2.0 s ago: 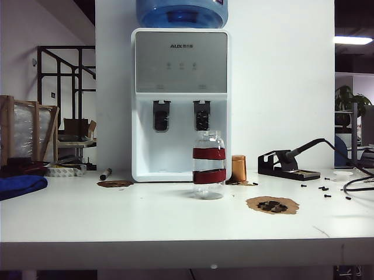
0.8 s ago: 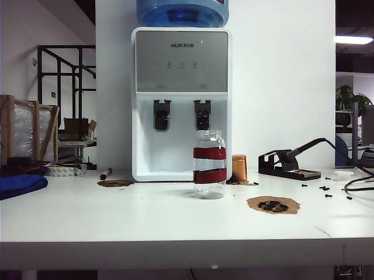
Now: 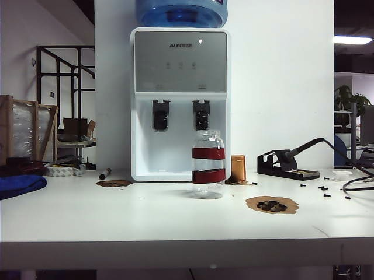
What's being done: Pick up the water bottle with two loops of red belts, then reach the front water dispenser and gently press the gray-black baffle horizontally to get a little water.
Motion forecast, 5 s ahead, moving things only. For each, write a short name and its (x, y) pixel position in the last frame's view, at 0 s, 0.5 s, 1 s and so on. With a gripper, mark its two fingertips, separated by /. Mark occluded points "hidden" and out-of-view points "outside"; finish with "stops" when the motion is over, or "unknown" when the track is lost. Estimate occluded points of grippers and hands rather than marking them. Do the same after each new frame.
robot's left gripper: outside outside outside (54, 52)/(54, 52) (51, 39)/(51, 39) (53, 34)/(53, 34) stops
robot's right gripper: outside (262, 56)/(294, 72) (240, 119)/(277, 127) (232, 132)/(269, 139) (207, 149)/(239, 154) (206, 155)/(240, 156) (202, 166)/(235, 165) (201, 168)/(233, 167) (197, 170)/(228, 169) (196, 172)/(226, 171) (198, 169)/(219, 169)

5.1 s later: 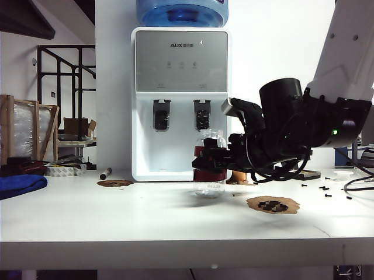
clear bottle with two red bands: (210, 164) (210, 134) (214, 126) (207, 130) (202, 134) (204, 136) (205, 137) (205, 138) (204, 136) (202, 133) (201, 132)
robot's left gripper: (52, 36)/(52, 36) (52, 36)/(52, 36) (50, 43)/(50, 43) (49, 32)/(49, 32) (57, 24)/(57, 24) (62, 23)/(62, 23) (65, 26)/(65, 26) (66, 23)/(66, 23) stops
robot's right gripper: (198, 169)/(219, 169) (195, 137)/(215, 138) (201, 131)/(222, 131) (198, 143)/(220, 142) (191, 144)/(212, 143) (195, 143)/(216, 141) (198, 146)/(219, 143) (198, 146)/(218, 143) (196, 142)/(216, 140) (194, 139)/(214, 136) (192, 140)/(212, 138)

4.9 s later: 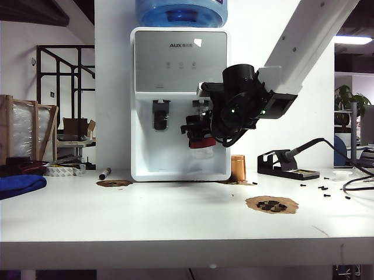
clear bottle with two red bands: (201, 133) (201, 127) (202, 122) (161, 130) (141, 140) (142, 147) (136, 165) (133, 172) stops
robot's left gripper: (66, 22)/(66, 22) (68, 21)/(68, 21) (58, 33)/(58, 33) (22, 19)/(22, 19) outside outside outside outside outside outside outside
robot's right gripper: (193, 140)/(213, 138) (193, 138)/(214, 136) (193, 127)/(214, 129) (146, 133)/(162, 138) (131, 142)/(156, 141) (122, 145)/(148, 146) (118, 176)/(144, 175) (118, 178)/(144, 176) (111, 183)/(149, 182) (116, 175)/(154, 177) (161, 150)/(192, 147)

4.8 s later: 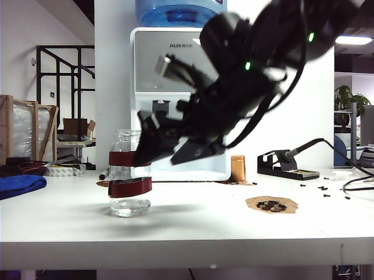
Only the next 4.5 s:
robot's right gripper: (135, 168)/(173, 166) (185, 117)/(187, 117) (221, 123)/(223, 123) (284, 99)/(286, 99) outside outside outside outside outside outside

